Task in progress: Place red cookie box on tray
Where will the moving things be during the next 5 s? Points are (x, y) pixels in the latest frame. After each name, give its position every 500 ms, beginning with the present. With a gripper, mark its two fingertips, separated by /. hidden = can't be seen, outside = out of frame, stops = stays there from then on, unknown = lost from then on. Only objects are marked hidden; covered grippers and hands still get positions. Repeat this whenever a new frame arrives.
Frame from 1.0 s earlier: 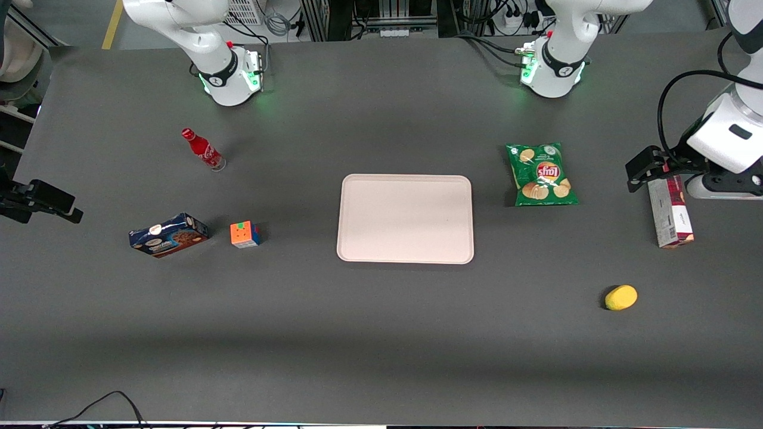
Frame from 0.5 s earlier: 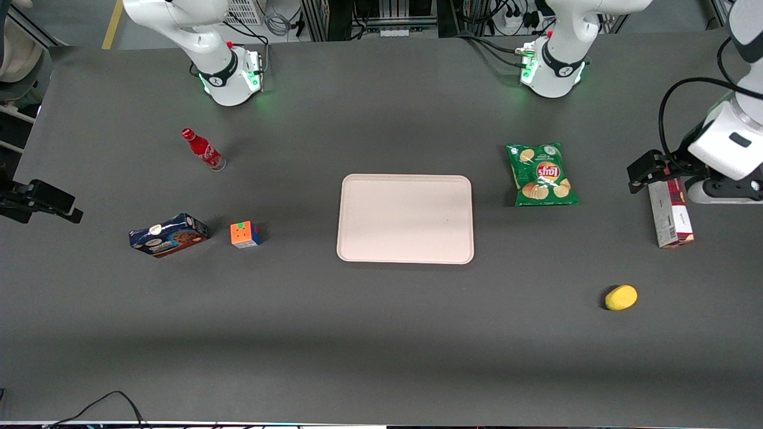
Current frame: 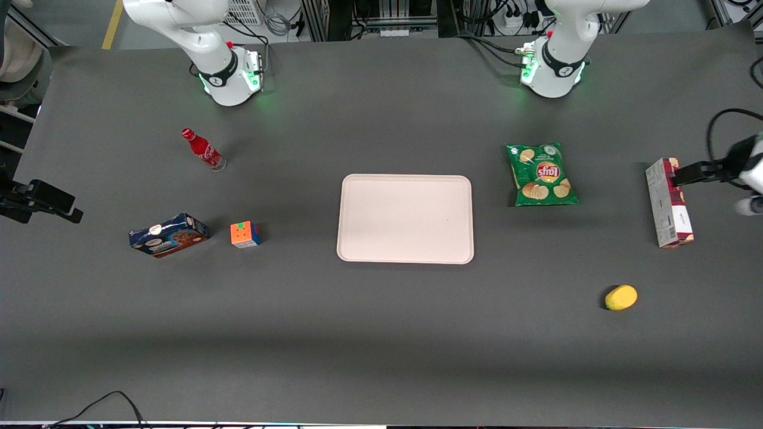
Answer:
red cookie box: (670, 203) (670, 203) (670, 203) (670, 203) (670, 203) (670, 203) (673, 207) (687, 224) (647, 250) (570, 243) (511, 233)
gripper: (670, 183)/(714, 178) (691, 187)/(731, 186) (668, 200)/(705, 203) (665, 197)/(700, 199) (657, 199)/(691, 201) (656, 202)/(679, 203) (664, 204)/(671, 205) (680, 223)/(686, 224) (642, 251)/(649, 252) (566, 243)/(573, 243) (486, 239)/(492, 239)

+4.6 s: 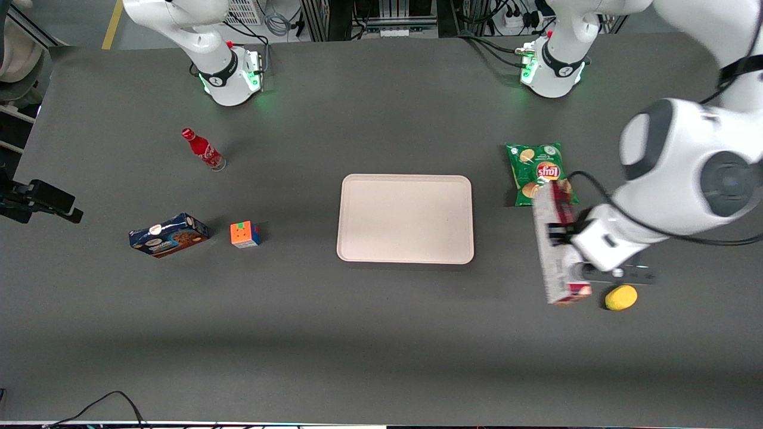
red cookie box: (560, 242) (505, 232) (463, 223) (462, 220) stops
gripper: (554, 242)/(561, 242) (480, 236)/(486, 237) (458, 223)/(464, 223) (458, 220)/(464, 220) (456, 217)/(461, 217) (455, 215)/(463, 215) (443, 219)/(474, 220) (461, 238)/(499, 239) (577, 254)/(623, 255) (669, 216)/(724, 218) (671, 206)/(726, 208)

